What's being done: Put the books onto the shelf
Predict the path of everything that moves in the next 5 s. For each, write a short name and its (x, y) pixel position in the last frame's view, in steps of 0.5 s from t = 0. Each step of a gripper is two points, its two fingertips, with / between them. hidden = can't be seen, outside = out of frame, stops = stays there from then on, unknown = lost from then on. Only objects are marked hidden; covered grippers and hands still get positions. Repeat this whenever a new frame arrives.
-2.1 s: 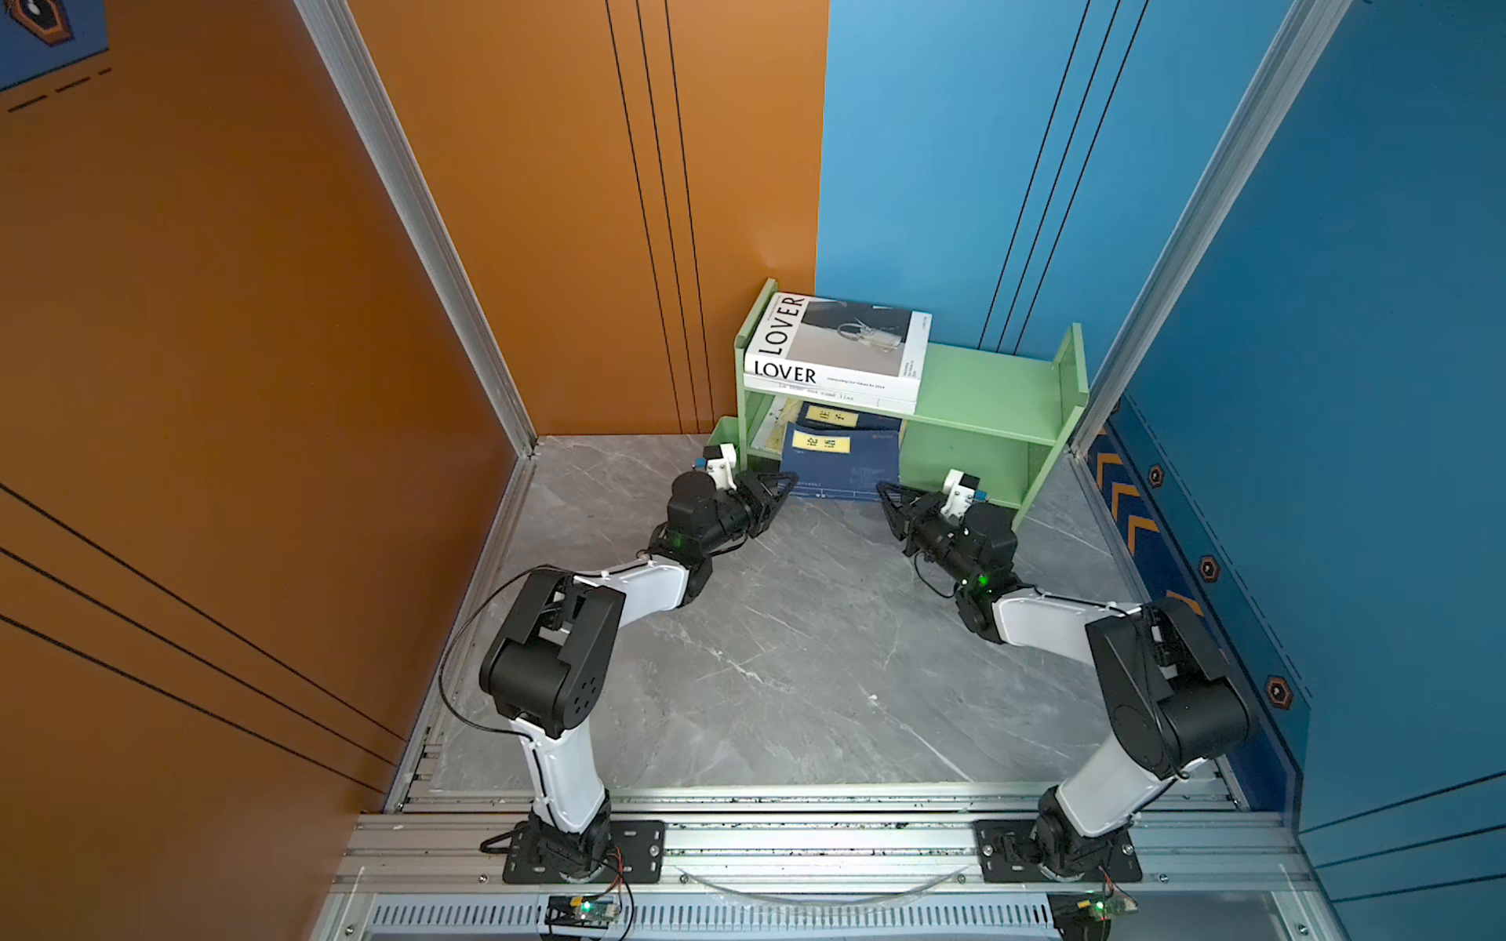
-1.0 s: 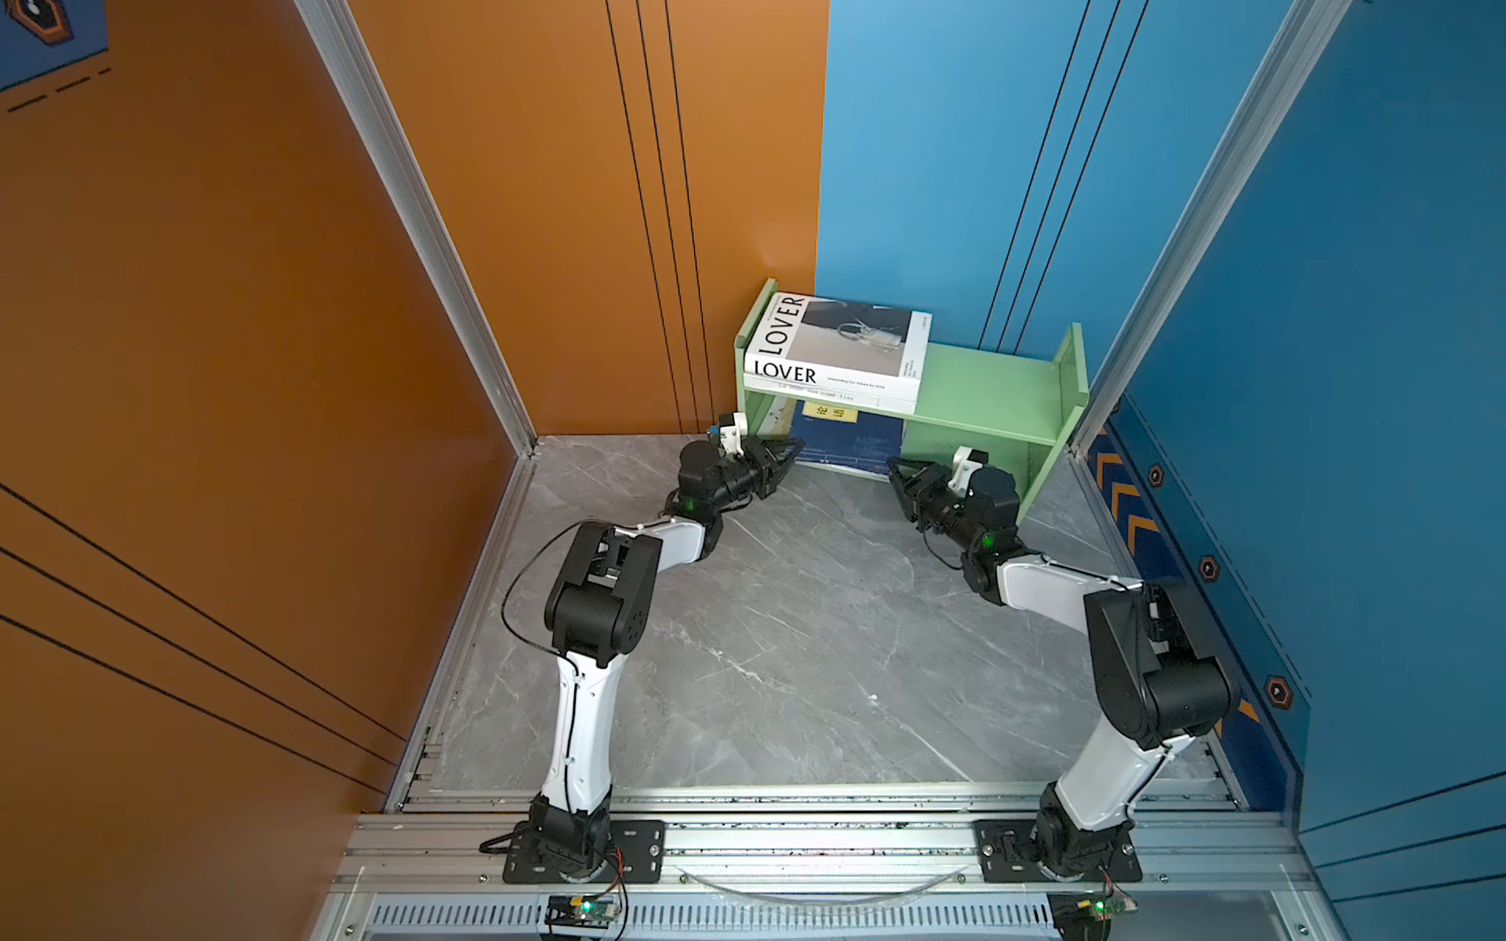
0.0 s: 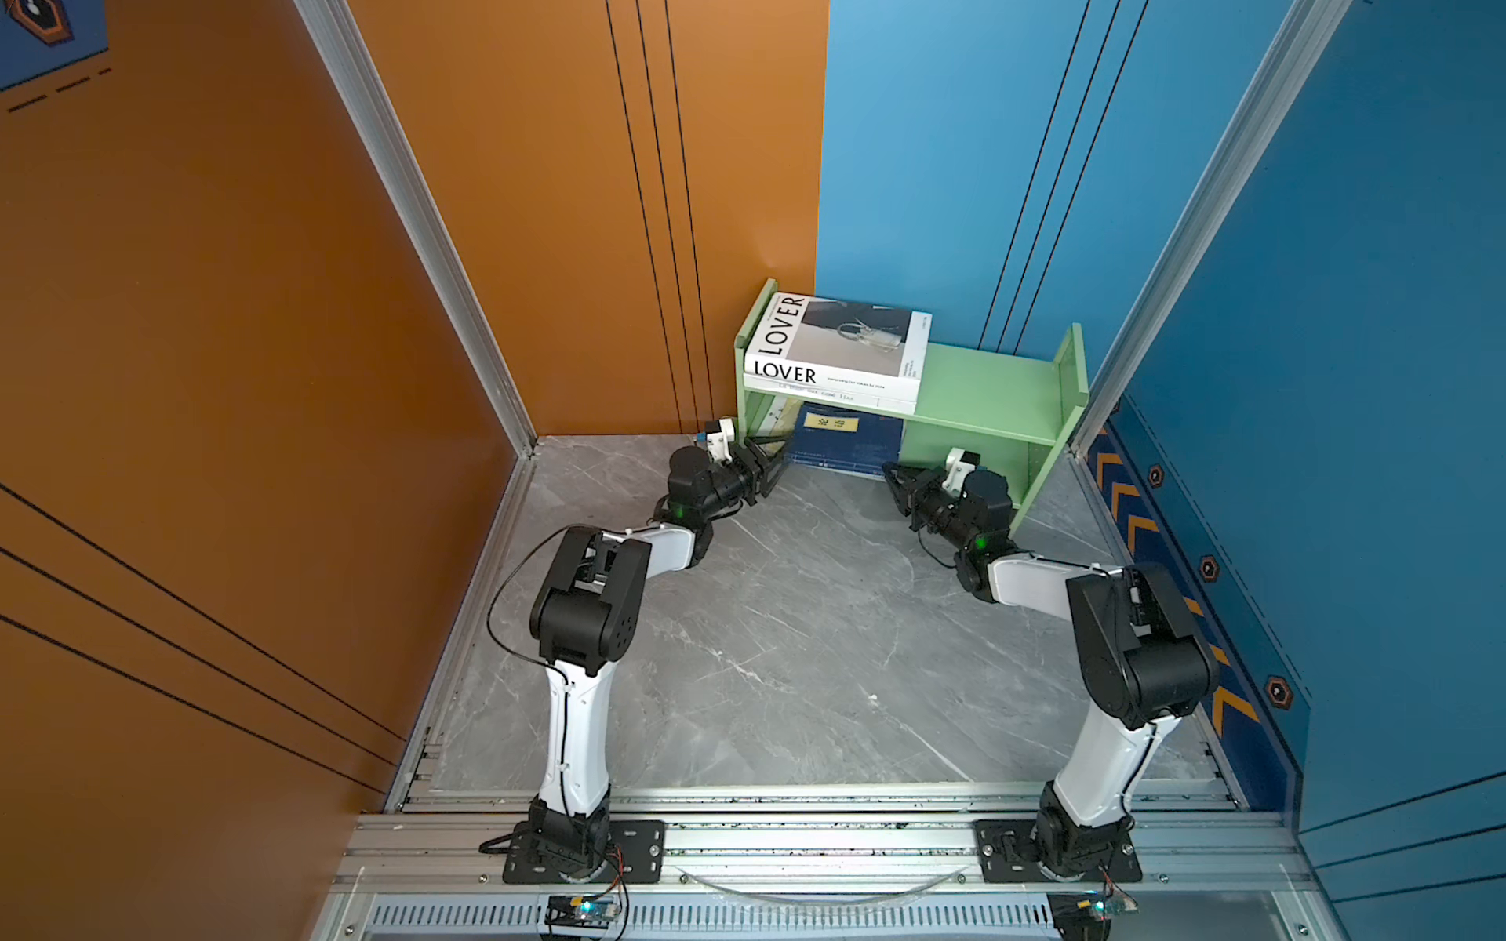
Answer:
robot's left gripper: (788, 457)/(791, 438) (795, 462)/(802, 444) (806, 461)/(814, 447) (812, 461)/(818, 449) (819, 443)/(820, 440) stops
robot's right gripper: (886, 466)/(886, 469) (882, 466)/(883, 469) (883, 461)/(883, 464) (883, 460)/(883, 463) (881, 457)/(881, 471) (902, 445)/(904, 462) (902, 450)/(907, 467) (899, 449)/(903, 466) (880, 437)/(884, 455) stops

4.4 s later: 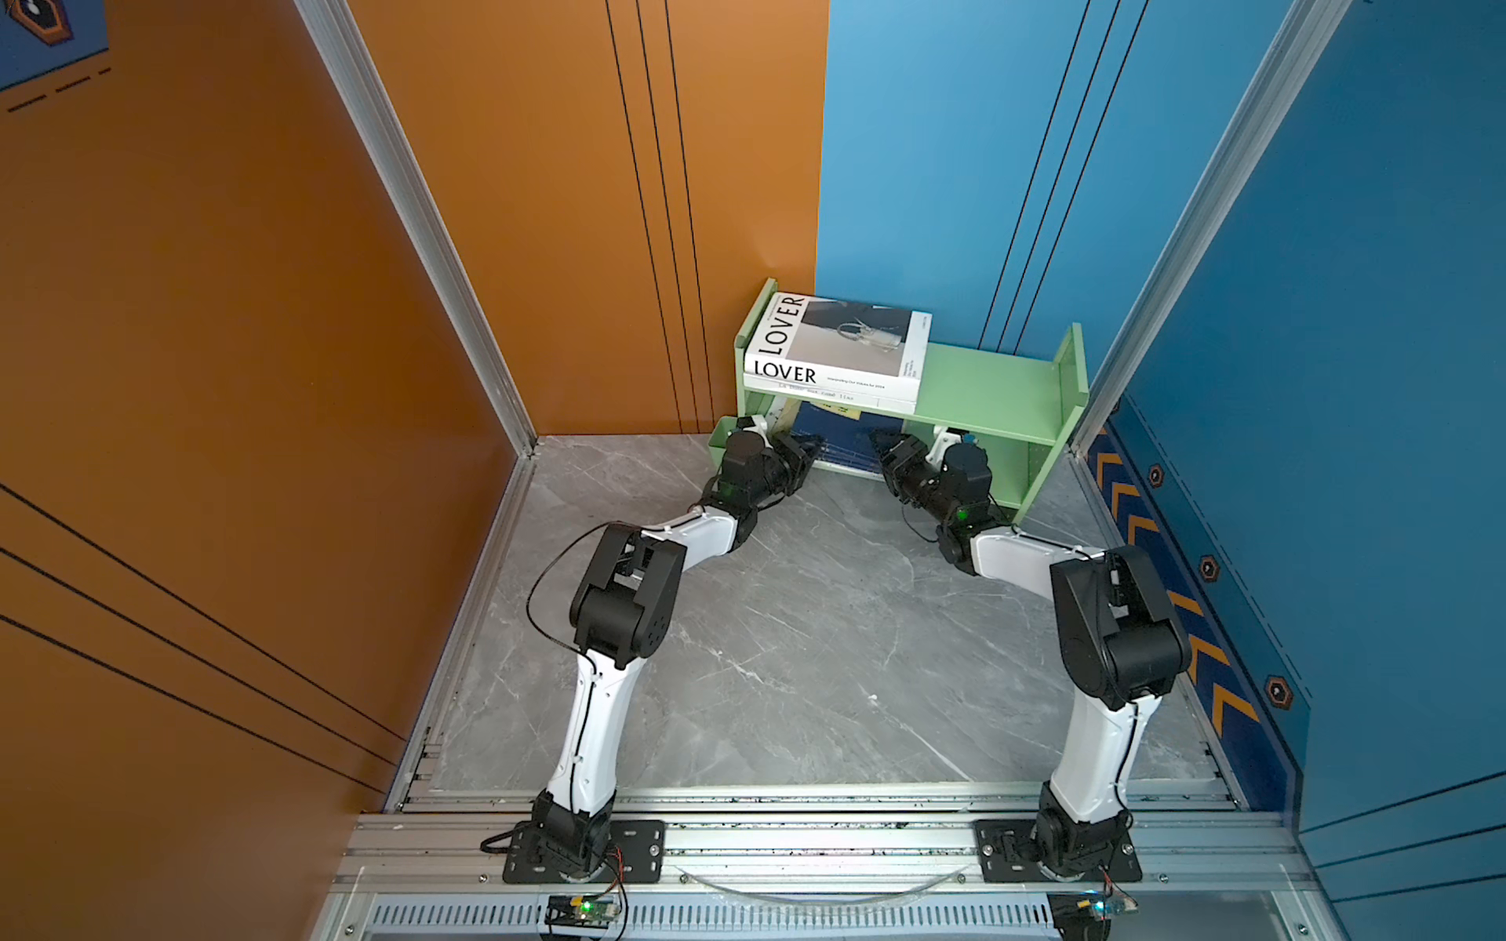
robot's left gripper: (819, 440)/(820, 437) (817, 446)/(820, 436) (809, 449)/(817, 427) (786, 461)/(799, 438) (775, 443)/(789, 423) (775, 452)/(792, 432) (754, 463)/(776, 442) (650, 495)/(699, 480) (556, 586)/(620, 574) (566, 595)/(626, 585) (583, 579)/(640, 573)
robot's right gripper: (872, 433)/(878, 450) (877, 439)/(885, 456) (881, 439)/(889, 457) (884, 440)/(891, 458) (883, 438)/(891, 457) (888, 431)/(895, 450) (895, 449)/(904, 474) (946, 486)/(985, 514) (1010, 574)/(1075, 603) (1043, 589)/(1108, 622) (1046, 581)/(1110, 609)

